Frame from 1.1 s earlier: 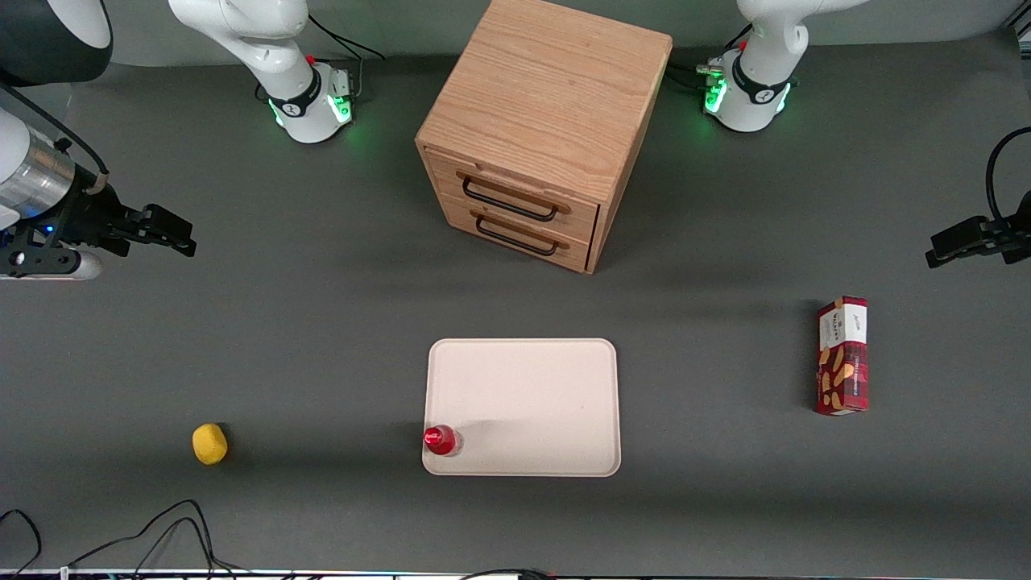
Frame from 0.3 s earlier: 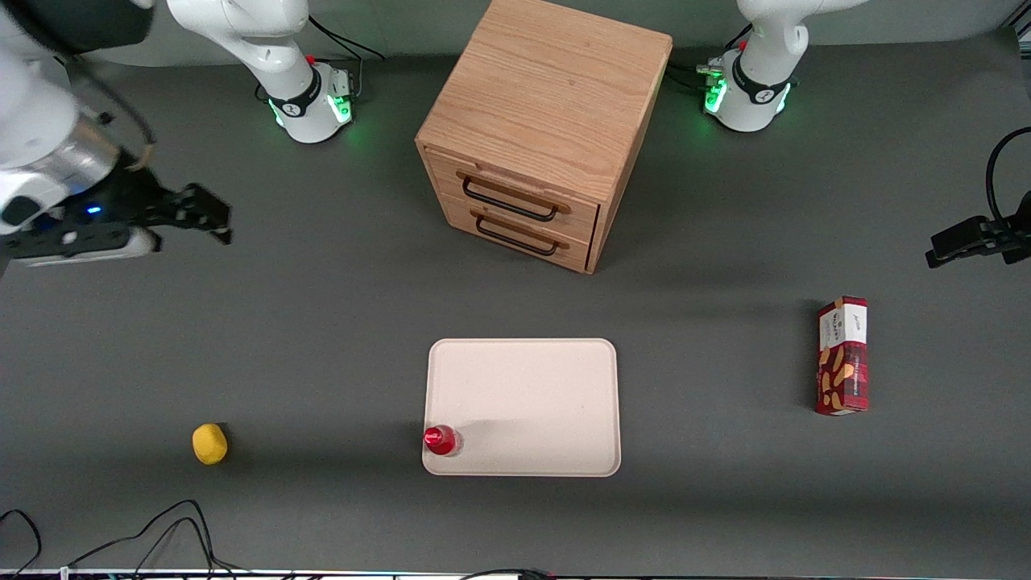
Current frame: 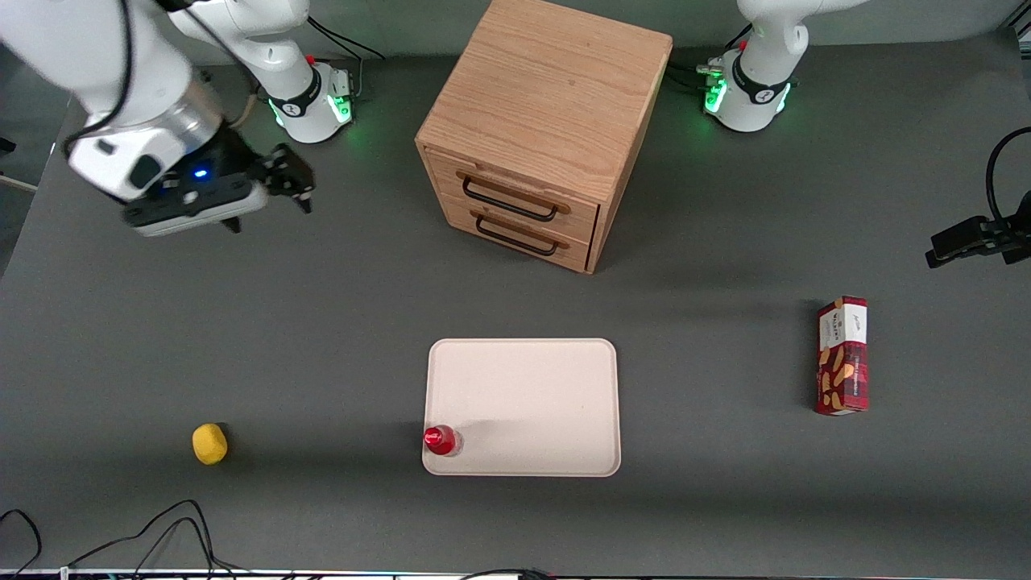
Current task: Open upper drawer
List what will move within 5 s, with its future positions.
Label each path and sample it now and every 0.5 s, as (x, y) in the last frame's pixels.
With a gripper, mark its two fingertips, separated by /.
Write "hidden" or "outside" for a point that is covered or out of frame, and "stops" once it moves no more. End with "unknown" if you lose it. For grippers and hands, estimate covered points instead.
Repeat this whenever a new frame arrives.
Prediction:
wooden upper drawer with black handle: (538, 130) (538, 130) (538, 130) (538, 130) (538, 130) (538, 130) (538, 130) (538, 131) (534, 140) (529, 153) (522, 169)
gripper: (241, 226)/(306, 209) (384, 209)/(438, 174) (455, 194)/(500, 153) (457, 216)/(491, 167) (476, 222)/(504, 173) (479, 235)/(504, 189) (482, 243)/(506, 198) (488, 251)/(511, 208) (483, 265)/(508, 222) (477, 276)/(503, 234) (463, 296)/(491, 254)

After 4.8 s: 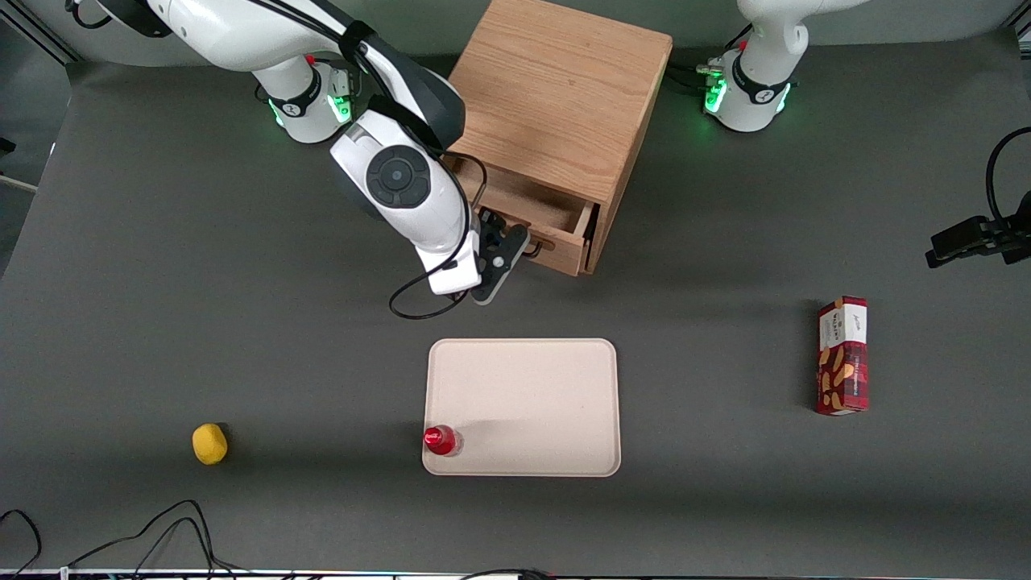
wooden upper drawer with black handle: (525, 161) (516, 182) (509, 198) (506, 205) (500, 217) (492, 237) (489, 246) stops
gripper: (468, 287)/(496, 245) (457, 309)/(486, 266) (455, 325)/(485, 283) (449, 334)/(478, 290) (435, 343)/(464, 299) (414, 361)/(445, 317) (409, 368)/(440, 323) (407, 372)/(439, 328) (359, 379)/(402, 331) (209, 333)/(269, 298) (146, 259)/(205, 252)

